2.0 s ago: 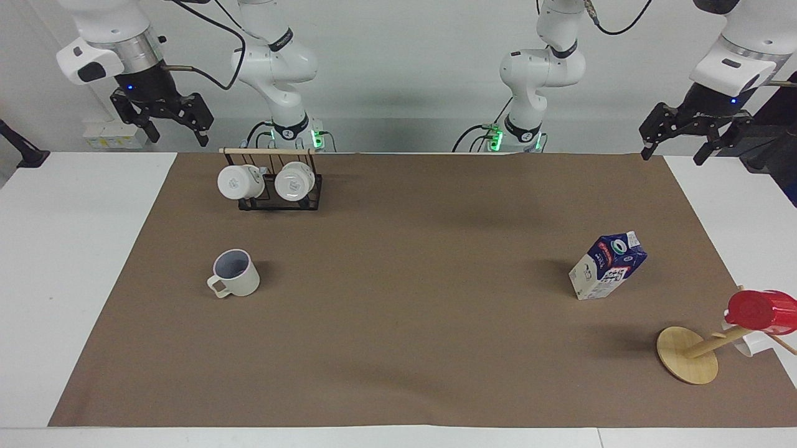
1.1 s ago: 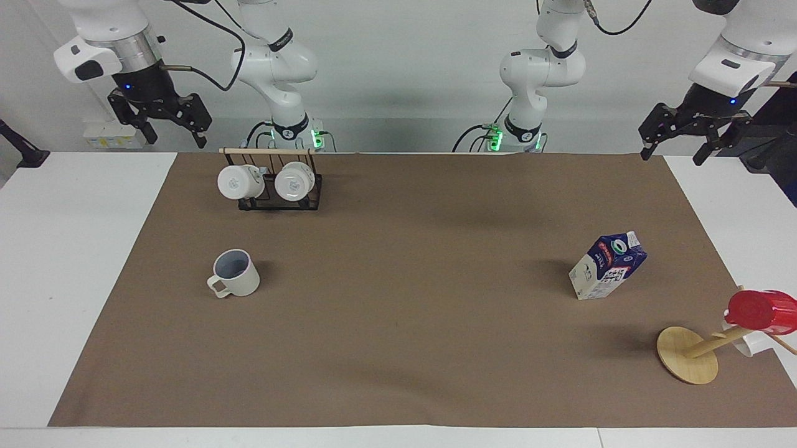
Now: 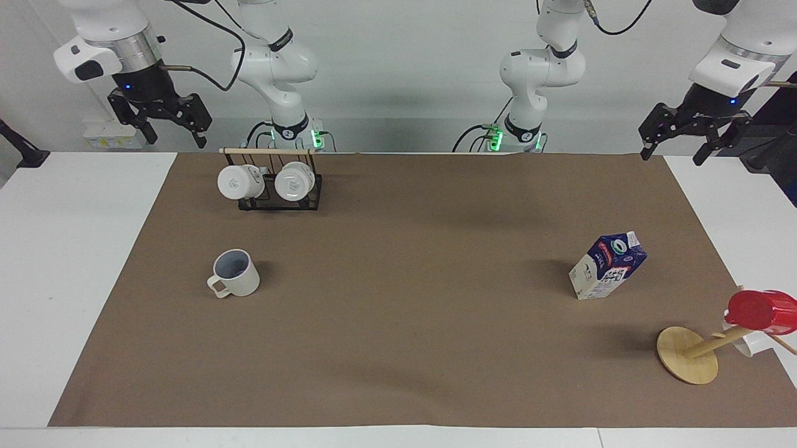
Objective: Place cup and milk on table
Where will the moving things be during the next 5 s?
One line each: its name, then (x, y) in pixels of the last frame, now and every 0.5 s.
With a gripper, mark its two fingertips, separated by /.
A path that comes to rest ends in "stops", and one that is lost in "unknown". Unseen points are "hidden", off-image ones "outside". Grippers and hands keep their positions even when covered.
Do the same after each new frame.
white mug: (234, 273) (234, 273) (234, 273) (234, 273) (234, 273) (234, 273) (234, 273) (235, 275) (236, 281) (241, 283) (274, 275)
robot's right gripper: (155, 141)/(201, 145) (155, 141)/(201, 145) (152, 144)/(198, 148) (190, 195)/(234, 197) (219, 248)/(259, 250) (229, 266)/(267, 266) (235, 276)/(269, 277) (247, 280)/(258, 280) (247, 286)/(249, 287) (263, 280)/(265, 280) (320, 266)/(322, 267)

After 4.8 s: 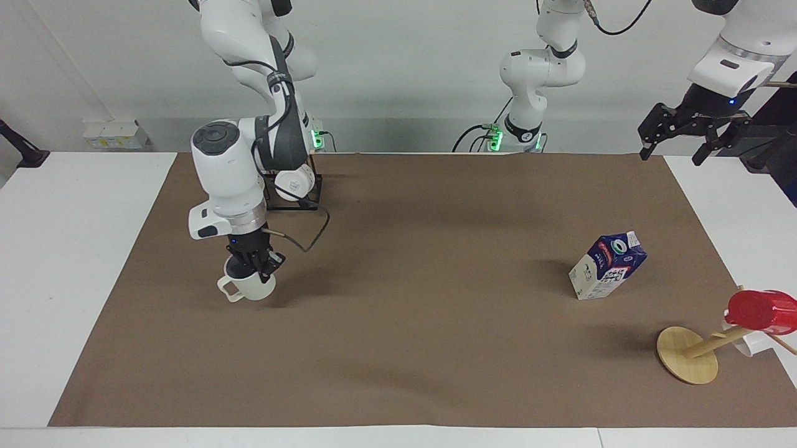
white mug: (249, 279) (312, 269) (368, 261) (379, 260) (386, 262) stops
robot's right gripper: (300, 271)/(301, 272) (348, 263)/(349, 264) (382, 268)/(383, 268) (394, 267)/(395, 268) (400, 268)/(401, 269) (403, 270)/(404, 271) (403, 270)/(404, 271) (401, 266)/(414, 274) (373, 251)/(406, 266) (311, 229)/(350, 240) (231, 205)/(273, 213)

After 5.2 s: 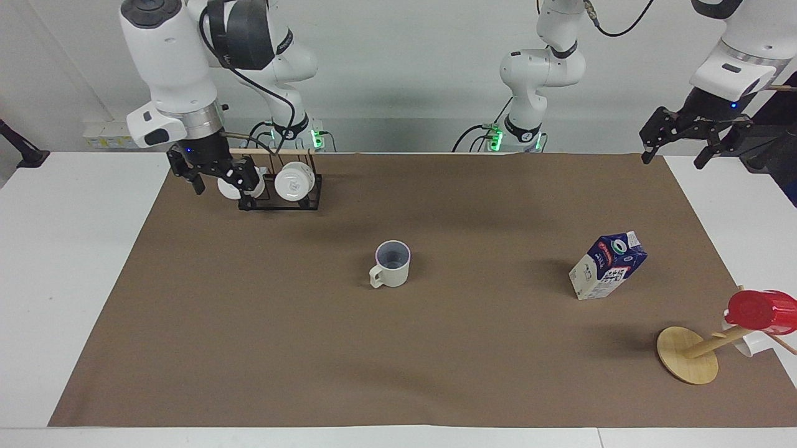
blue and white milk carton: (608, 265) (608, 265) (608, 265) (608, 265) (607, 265) (574, 261) (528, 255) (492, 253) (454, 255) (444, 258) (435, 258)
robot's left gripper: (651, 160)/(700, 164) (651, 210)/(699, 213) (631, 246)/(676, 249) (611, 256)/(651, 259) (608, 261)/(634, 262) (584, 250)/(604, 251) (503, 238)/(522, 238) (463, 237)/(482, 237) (452, 242)/(469, 241) (443, 245)/(459, 245) (431, 247)/(450, 247)
robot's right gripper: (203, 192)/(246, 200) (166, 182)/(209, 188) (150, 139)/(194, 146) (159, 130)/(202, 136) (169, 136)/(212, 141) stops

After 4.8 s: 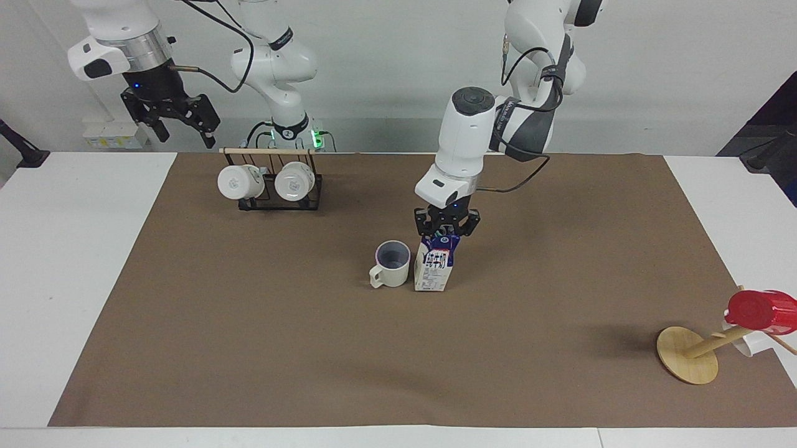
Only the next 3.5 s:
robot's left gripper: (433, 247)/(449, 247) (424, 244)/(458, 245) (431, 226)/(471, 227) (512, 191)/(555, 193) (606, 165)/(654, 169) (635, 150)/(683, 152) (645, 150)/(692, 152) (645, 149)/(693, 151)

